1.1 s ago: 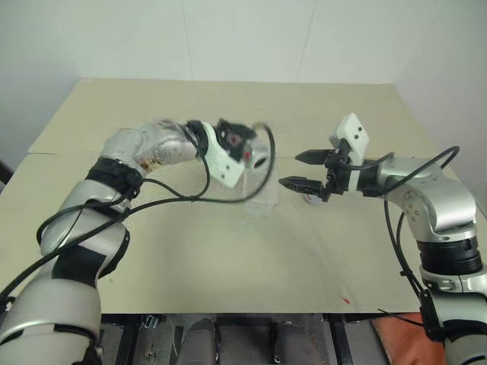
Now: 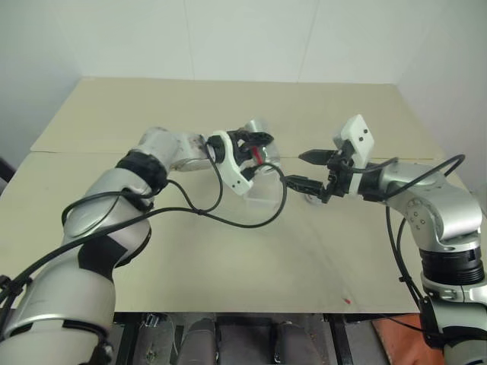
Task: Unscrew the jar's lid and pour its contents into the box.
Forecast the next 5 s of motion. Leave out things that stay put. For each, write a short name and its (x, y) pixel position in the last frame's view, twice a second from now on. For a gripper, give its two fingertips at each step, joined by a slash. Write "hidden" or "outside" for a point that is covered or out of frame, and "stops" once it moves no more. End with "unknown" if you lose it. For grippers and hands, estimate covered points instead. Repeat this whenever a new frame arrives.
silver jar with red stripe: (261, 145) (231, 140) (205, 137) (259, 141) (272, 142) (242, 136) (206, 145) (204, 169) (209, 174) stops
left gripper: (274, 138)/(263, 151) (231, 131)/(236, 147) (193, 135)/(218, 144) (272, 132)/(261, 147) (284, 140)/(277, 147) (249, 128)/(245, 143) (195, 138)/(216, 155) (193, 165)/(218, 172) (196, 171)/(223, 179) (187, 184)/(214, 199) (163, 190)/(181, 218)
right gripper: (298, 157)/(281, 179) (299, 157)/(281, 179) (300, 157)/(282, 179) (307, 157)/(289, 179) (312, 152)/(294, 172) (312, 153)/(294, 172) (308, 155)/(291, 174) (305, 162)/(292, 184) (305, 169)/(294, 194) (306, 173)/(295, 199) (311, 178)/(300, 204)

